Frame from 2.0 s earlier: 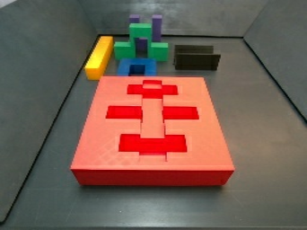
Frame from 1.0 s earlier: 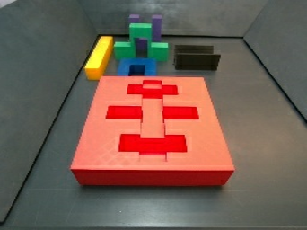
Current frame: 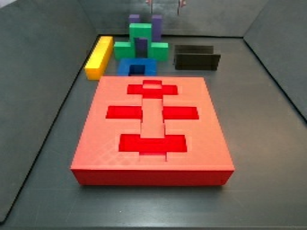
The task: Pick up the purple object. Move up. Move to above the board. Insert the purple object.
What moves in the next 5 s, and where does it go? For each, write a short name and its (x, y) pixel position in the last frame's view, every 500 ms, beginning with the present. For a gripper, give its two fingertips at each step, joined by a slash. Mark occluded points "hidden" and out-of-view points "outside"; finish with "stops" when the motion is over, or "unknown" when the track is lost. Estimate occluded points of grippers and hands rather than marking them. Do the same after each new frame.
purple U-shaped block: (145, 34) (145, 34) (145, 34) (147, 32) (147, 32) (147, 32) (147, 26) (145, 9) hidden hidden hidden
gripper: (178, 12)/(152, 11) (172, 21)/(147, 19) (172, 26)/(147, 24) (165, 26)/(153, 26) (164, 27)/(153, 26) (164, 27)/(152, 26) (164, 26)/(152, 25) (165, 1)/(153, 1) outside outside outside

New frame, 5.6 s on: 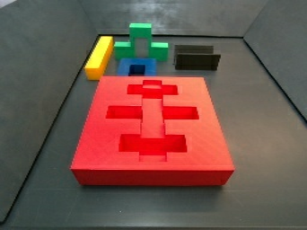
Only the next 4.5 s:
purple U-shaped block: hidden hidden (155, 102) (158, 109) (159, 115) (158, 117) (156, 118) (153, 119) (155, 129) (155, 137)
gripper: outside (189, 4)/(156, 5) (201, 71)/(170, 72) (192, 101)/(163, 103) (206, 104)/(177, 105) (192, 104)/(163, 105) (192, 111)/(164, 111) (193, 111)/(165, 111) (193, 122)/(167, 121) (190, 132)/(166, 132)

